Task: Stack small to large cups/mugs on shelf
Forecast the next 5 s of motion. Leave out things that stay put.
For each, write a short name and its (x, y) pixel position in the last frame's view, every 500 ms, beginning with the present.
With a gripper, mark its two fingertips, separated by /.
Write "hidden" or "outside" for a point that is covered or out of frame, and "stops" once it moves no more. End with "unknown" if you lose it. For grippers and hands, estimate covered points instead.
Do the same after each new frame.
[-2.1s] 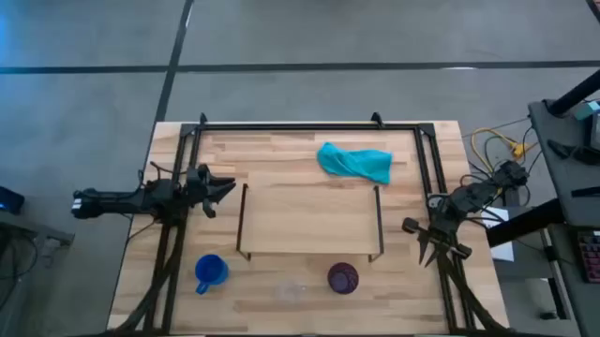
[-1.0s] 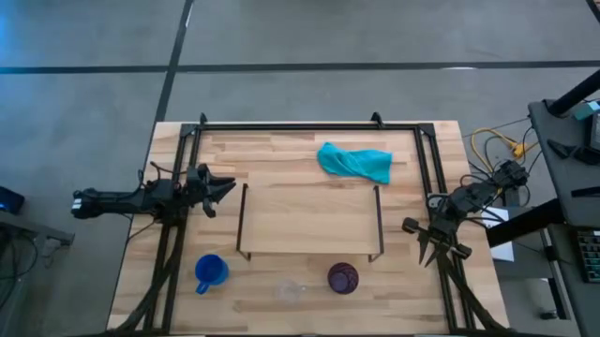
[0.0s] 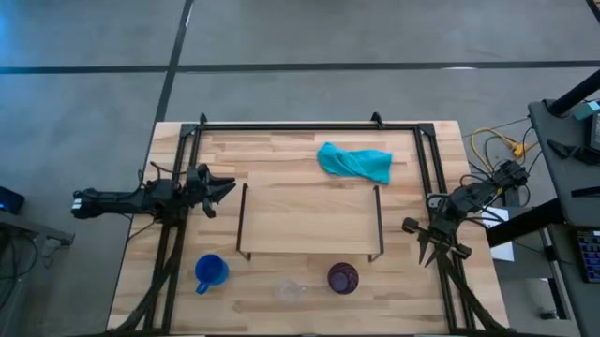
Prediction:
robot's left gripper: (235, 180)/(236, 184) (235, 180)/(236, 184) (235, 180)/(236, 183) (235, 180)/(236, 184) (234, 177)/(234, 181) (236, 173)/(237, 177) (265, 211)/(264, 216) (280, 260)/(280, 265) (283, 277)/(283, 283) (278, 277)/(278, 282) (287, 277)/(287, 283)
robot's right gripper: (424, 266)/(421, 264) (409, 255)/(406, 252) (401, 246)/(398, 243) (387, 221)/(386, 218) (386, 218)/(385, 215) (386, 217)/(385, 215) (391, 212)/(390, 210) (391, 213)/(390, 210) (391, 213)/(390, 210) (391, 213)/(390, 210) (399, 221)/(397, 218)

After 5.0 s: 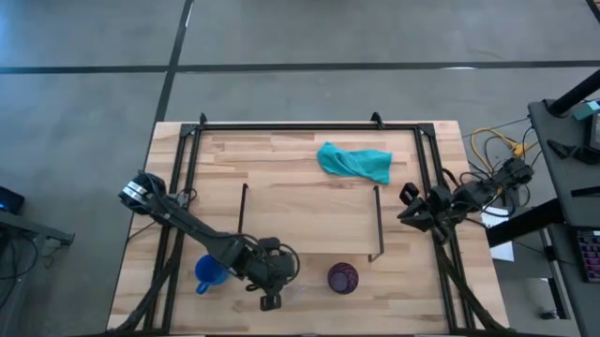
robot's left gripper: (287, 277)/(287, 283) (288, 275)/(288, 281) (287, 275)/(287, 281) (287, 281)/(287, 286) (283, 291)/(283, 296) (279, 303)/(279, 308) (276, 281)/(277, 286) (282, 281)/(282, 287) (278, 301)/(278, 307) (279, 316)/(279, 323) (280, 306)/(280, 311)
robot's right gripper: (399, 221)/(397, 218) (391, 230)/(388, 226) (369, 243)/(367, 239) (362, 247)/(361, 244) stops

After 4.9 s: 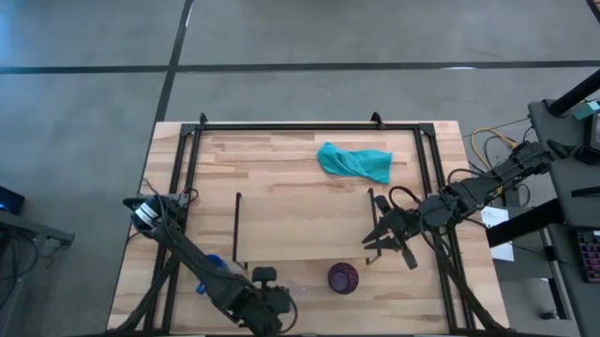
robot's left gripper: (279, 306)/(279, 312) (286, 298)/(285, 304) (286, 302)/(285, 308) (284, 303)/(283, 309) (284, 301)/(283, 307) (284, 303)/(284, 306) (288, 309)/(288, 309) (279, 294)/(279, 294) (273, 254)/(273, 254) (274, 239)/(274, 239) (271, 237)/(271, 237)

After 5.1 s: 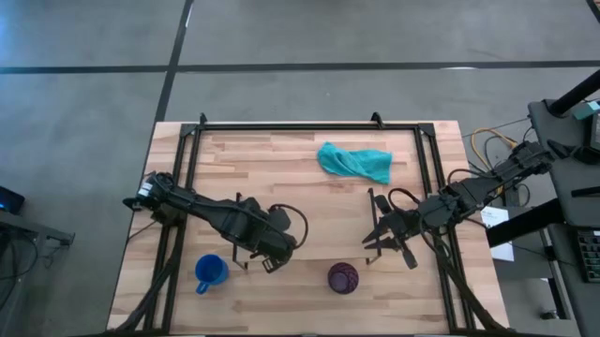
robot's left gripper: (271, 237)/(271, 237) (269, 238)/(269, 238) (269, 237)/(269, 237) (269, 235)/(270, 237) (268, 233)/(270, 237) (255, 241)/(257, 245) (230, 271)/(233, 276) (218, 280)/(223, 283) (220, 285)/(224, 287) (216, 282)/(220, 285) (217, 281)/(220, 285)

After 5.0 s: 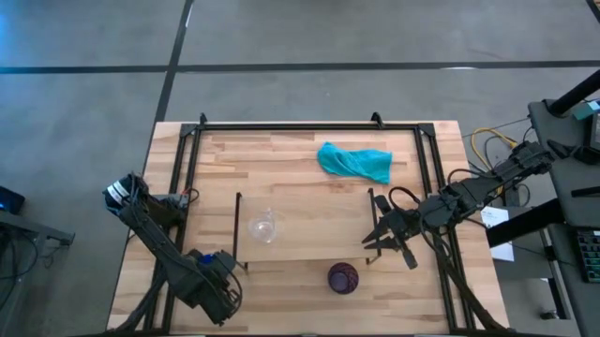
blue mug: (211, 271) (211, 271) (211, 271) (211, 271) (217, 278) (239, 283) (273, 253) (294, 233) (301, 231) stops
robot's left gripper: (217, 281)/(220, 285) (214, 276)/(217, 280) (215, 276)/(218, 280) (218, 280)/(220, 282) (214, 293)/(214, 293) (234, 288)/(234, 288) (267, 261)/(267, 261) (289, 236)/(289, 236) (297, 234)/(297, 234) stops

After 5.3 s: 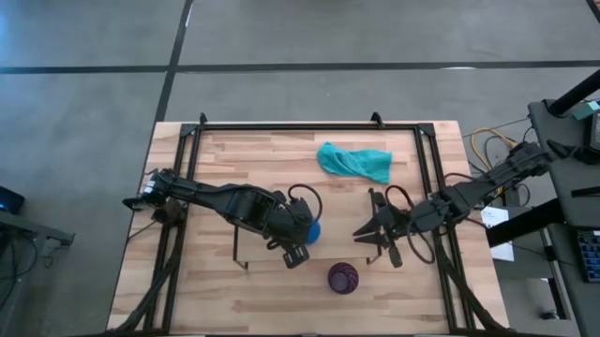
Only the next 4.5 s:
robot's left gripper: (301, 233)/(301, 233) (300, 236)/(300, 236) (304, 234)/(304, 234) (303, 234)/(303, 234) (303, 234)/(303, 234) (303, 234)/(303, 234) (306, 237)/(307, 240) (309, 230)/(312, 235) (310, 224)/(311, 229) (308, 224)/(310, 229)
robot's right gripper: (353, 239)/(352, 236) (339, 232)/(339, 229) (331, 239)/(330, 235) (319, 238)/(319, 234) (320, 231)/(320, 228) (315, 233)/(315, 229) (315, 233)/(315, 230) (315, 233)/(315, 230) (334, 246)/(333, 243) (366, 277)/(363, 272)

